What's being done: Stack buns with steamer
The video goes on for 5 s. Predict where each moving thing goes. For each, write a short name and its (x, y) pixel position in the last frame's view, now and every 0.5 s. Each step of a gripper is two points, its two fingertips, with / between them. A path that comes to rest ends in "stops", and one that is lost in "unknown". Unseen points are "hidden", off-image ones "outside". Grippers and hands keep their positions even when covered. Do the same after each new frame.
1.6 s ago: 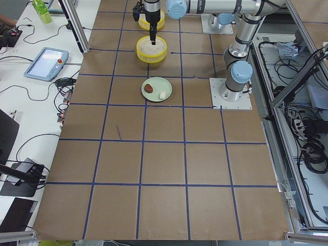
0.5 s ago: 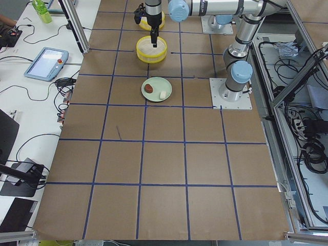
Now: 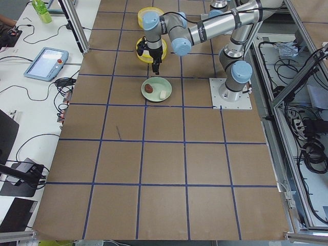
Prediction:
white bun: (163, 95) (163, 94) (163, 94) (163, 94) (163, 93) (163, 93) (163, 93) (163, 93) (159, 92) (154, 75) (152, 63)
yellow steamer tier: (151, 18) (151, 18) (151, 17) (150, 13) stops
robot's left gripper: (158, 74)/(160, 63) (158, 86)/(161, 76) (159, 93)/(161, 83) (160, 95)/(161, 88) (158, 91)/(158, 91) (158, 87)/(158, 86) (160, 94)/(161, 86) (162, 96)/(164, 88) (161, 92)/(161, 91) (154, 76)/(154, 75) (153, 57)/(153, 56)
robot's right gripper: outside (150, 12)/(151, 7) (150, 14)/(150, 12) (150, 11)/(150, 11) (149, 4)/(149, 3) stops

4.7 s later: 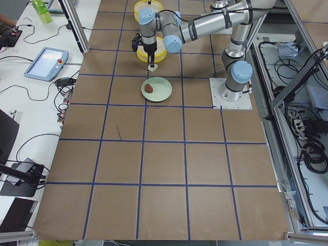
white bun: (153, 67) (151, 60) (150, 53) (149, 49) (150, 50) (150, 51) hidden hidden hidden hidden hidden
brown bun: (149, 88) (149, 88) (149, 88) (149, 88) (149, 88) (149, 88) (149, 89) (149, 90) (149, 91) (148, 78) (148, 61)
yellow steamer tier: (149, 11) (149, 12) (148, 12) (148, 13) (147, 18) (146, 23) (147, 31) (148, 38) (149, 39) stops
robot's left gripper: (153, 68)/(153, 68) (151, 51)/(151, 50) (148, 45)/(148, 43) (149, 48)/(148, 40) (147, 50)/(147, 40) (143, 74)/(146, 64) (148, 90)/(151, 80) (147, 94)/(150, 86) (148, 92)/(149, 88) (147, 87)/(147, 86) (147, 71)/(147, 70)
robot's right gripper: (149, 6)/(149, 5) (149, 6)/(149, 6) (149, 6)/(149, 5) (149, 7)/(149, 7) (148, 12)/(148, 11) (148, 20)/(148, 20) (150, 28)/(150, 27) (151, 31)/(151, 31) (152, 33)/(152, 32) (153, 33)/(153, 33) (152, 34)/(154, 30)

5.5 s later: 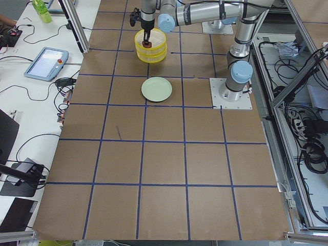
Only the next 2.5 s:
brown bun: (147, 44) (148, 40) (148, 37) (150, 40) (151, 43) (152, 45)
robot's left gripper: (147, 47)/(147, 46) (146, 37)/(146, 37) (149, 39)/(148, 32) (149, 40)/(148, 29) (145, 43)/(147, 33) (150, 47)/(153, 37)
robot's right gripper: (151, 18)/(154, 10) outside outside stops

